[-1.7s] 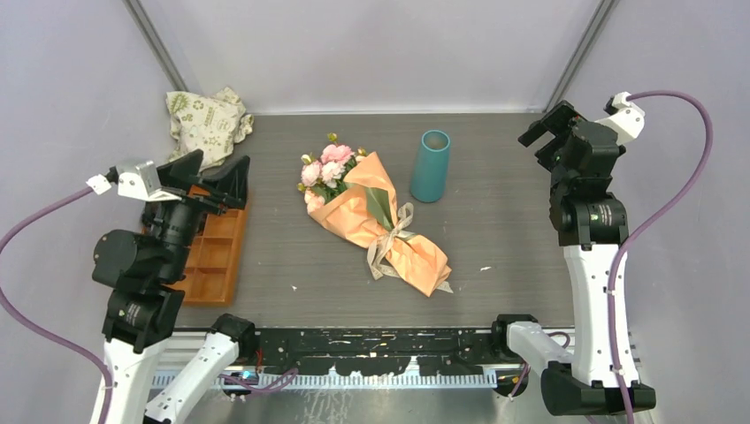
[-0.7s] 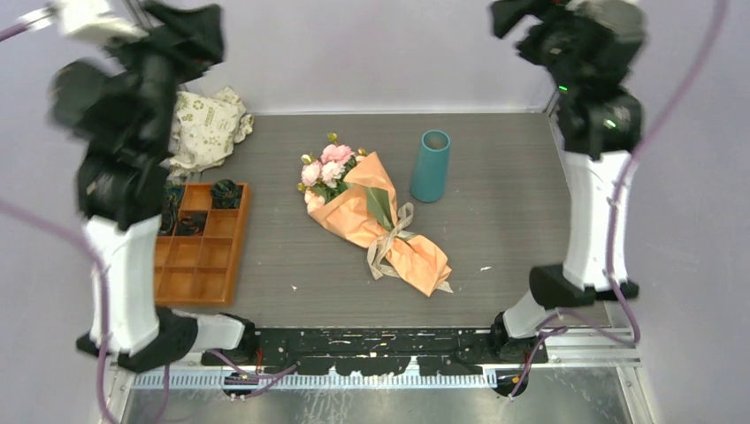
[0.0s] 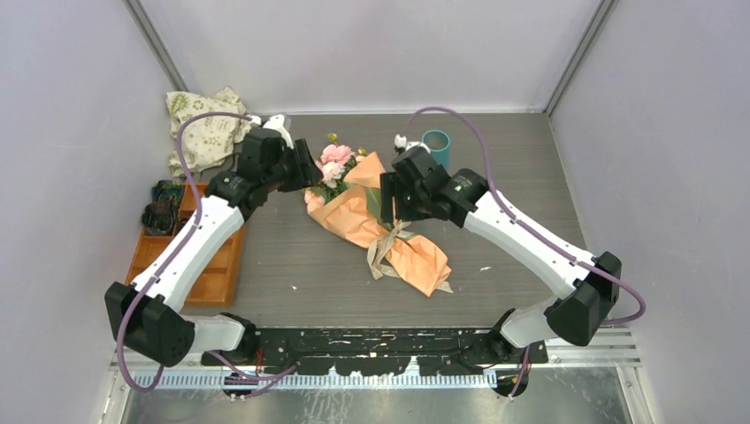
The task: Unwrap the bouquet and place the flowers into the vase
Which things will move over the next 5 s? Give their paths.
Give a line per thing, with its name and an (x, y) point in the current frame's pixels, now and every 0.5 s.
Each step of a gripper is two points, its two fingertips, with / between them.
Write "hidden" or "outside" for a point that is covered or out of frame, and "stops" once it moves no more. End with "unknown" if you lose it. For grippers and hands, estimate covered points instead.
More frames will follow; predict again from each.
robot's left gripper: (305, 178)/(322, 174) (293, 195)/(310, 192) (289, 204)/(306, 200) (296, 206)/(305, 205) (327, 214)/(331, 213) (316, 212)/(320, 211) (305, 206)/(310, 205) (296, 206)/(300, 205) (295, 207)/(299, 206) (291, 206)/(295, 205) (285, 209)/(289, 208)
robot's right gripper: (382, 216)/(408, 214) (367, 242)/(379, 240) (368, 250)/(378, 248) (370, 243)/(370, 243) (364, 213)/(364, 213) (352, 218)/(367, 214) (377, 238)/(394, 234) (349, 214)/(364, 209) (371, 265)/(379, 261) (378, 277)/(384, 274) (376, 279)/(384, 275)

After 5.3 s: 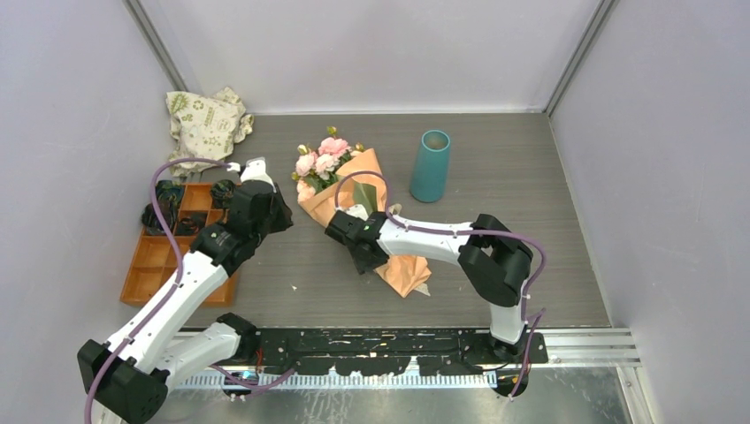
pink flower bouquet in orange paper: (359, 211) (359, 211) (363, 207) (363, 207) (365, 206) (367, 203) (369, 201) (371, 200) (367, 204) (359, 211) (351, 214)
beige ribbon: (377, 233) (377, 233) (383, 228) (383, 228) (385, 226) (387, 223) (389, 220) (391, 220) (386, 228) (375, 238) (367, 242)
robot's left gripper: (285, 211)/(289, 210) (285, 215)/(289, 214) (291, 216)/(295, 216) (313, 219)/(317, 218) (309, 217)/(313, 216) (309, 216)/(312, 215) (310, 215)/(314, 214) (352, 213)/(356, 213) (360, 219)/(363, 218) (336, 207)/(339, 207) (335, 218)/(338, 218)
robot's right gripper: (368, 268)/(376, 265) (368, 265)/(372, 264) (379, 249)/(379, 249) (367, 242)/(373, 240) (370, 258)/(379, 254) (375, 248)/(385, 245) (383, 244)/(390, 242) (387, 207)/(403, 206) (419, 212)/(430, 211) (377, 237)/(387, 235) (379, 231)/(392, 229)

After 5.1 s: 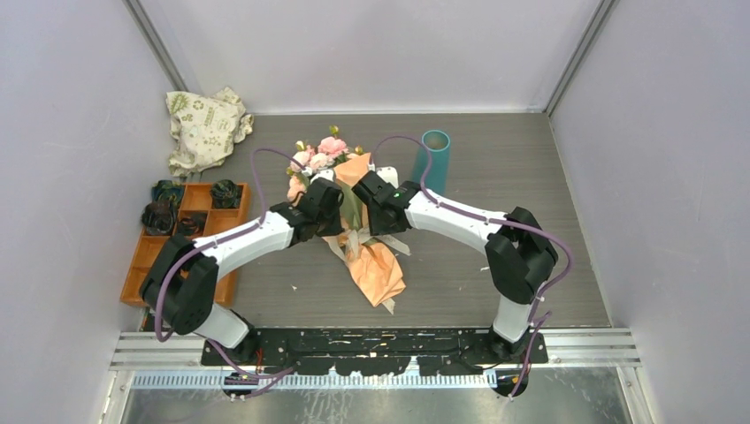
beige ribbon: (364, 244) (364, 245) (362, 242) (360, 239) (361, 235) (375, 225) (387, 232) (387, 232) (385, 232) (388, 233) (398, 237)
robot's left gripper: (337, 226)/(339, 226) (336, 234)/(338, 234) (336, 234)/(338, 234) (337, 234)/(339, 234) (340, 232)/(342, 232) (342, 230)/(343, 230) (327, 229)/(329, 228) (292, 209)/(297, 208) (290, 218)/(295, 217) (314, 227)/(318, 227) (362, 238)/(366, 239)
robot's right gripper: (379, 231)/(392, 230) (364, 234)/(377, 232) (366, 235)/(367, 235) (372, 227)/(372, 227) (392, 182)/(392, 182) (452, 151)/(452, 151) (431, 169)/(453, 170) (357, 248)/(368, 243) (341, 249)/(350, 244) (354, 200)/(365, 197) (396, 175)/(414, 175)

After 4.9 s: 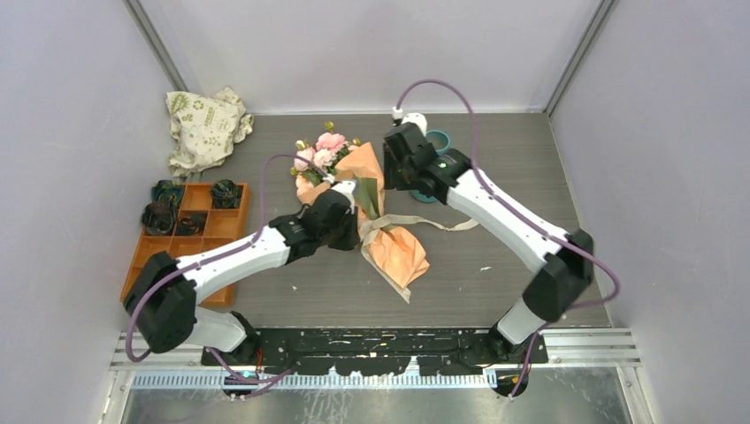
pink flower bouquet in orange paper: (356, 206) (356, 206) (356, 206) (355, 207) (353, 208) (341, 211) (337, 212) (339, 211) (340, 209) (341, 206) (351, 208)
beige ribbon: (398, 237) (398, 237) (398, 237) (393, 234) (375, 226) (333, 232) (316, 246) (317, 249) (320, 248) (322, 247) (328, 246)
robot's left gripper: (356, 238)/(360, 239) (377, 233)/(384, 236) (367, 234)/(376, 238) (365, 233)/(366, 233) (326, 183)/(327, 183) (224, 181)/(227, 179) (246, 199)/(261, 195) (314, 224)/(316, 224) (342, 240)/(343, 240) (353, 247)/(354, 247) (339, 245)/(340, 244)
robot's right gripper: (390, 179)/(407, 178) (415, 185)/(434, 185) (421, 186)/(441, 187) (421, 189)/(440, 190) (411, 198)/(429, 199) (398, 210)/(415, 210) (361, 234)/(378, 229) (355, 241)/(370, 236) (359, 231)/(361, 230) (360, 226)/(360, 226) (369, 210)/(369, 210)

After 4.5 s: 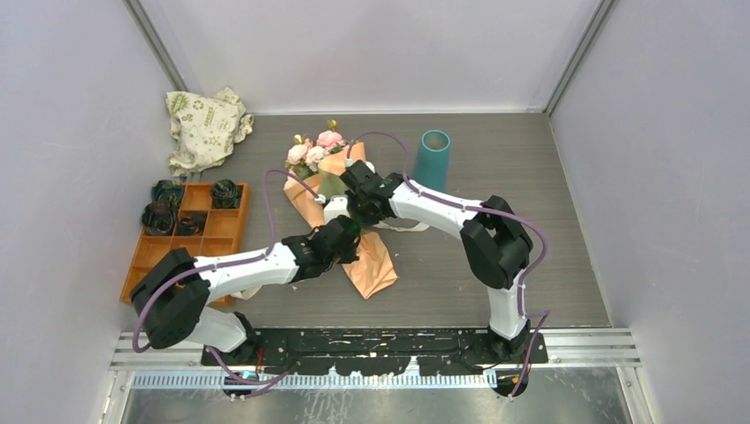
pink flower bouquet in orange paper: (341, 206) (352, 208) (361, 212) (367, 220) (367, 220) (367, 220) (367, 220) (367, 218) (367, 217) (362, 213) (357, 208)
beige ribbon: (322, 247) (328, 246) (336, 249) (345, 257) (345, 257) (345, 257) (345, 256) (345, 255) (345, 255) (347, 244) (354, 229)
robot's left gripper: (353, 247)/(354, 247) (339, 244)/(339, 244) (328, 242)/(329, 242) (337, 225)/(338, 225) (355, 239)/(356, 239) (355, 239)/(356, 238) (355, 239)/(356, 238) (366, 237)/(374, 237) (379, 244)/(381, 244) (348, 230)/(349, 230) (312, 215)/(313, 215)
robot's right gripper: (360, 225)/(360, 225) (369, 210)/(369, 210) (373, 217)/(391, 214) (384, 238)/(398, 235) (385, 243)/(401, 241) (385, 238)/(400, 236) (388, 233)/(388, 233) (388, 223)/(388, 223) (389, 224)/(389, 224) (398, 220)/(398, 220) (408, 218)/(408, 218)

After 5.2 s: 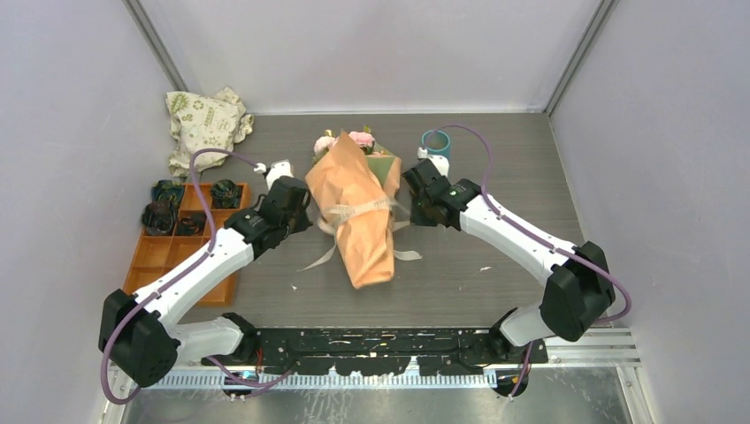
beige ribbon: (359, 223) (371, 248) (374, 254) stops
robot's right gripper: (420, 219)/(420, 219) (454, 225)/(463, 226) (398, 237)/(418, 234) (366, 249)/(386, 241) (372, 250)/(381, 245) (373, 251)/(384, 245) (373, 262)/(384, 257) (376, 263)/(376, 263) (403, 237)/(403, 237) (401, 253)/(416, 246) (392, 270)/(407, 260)

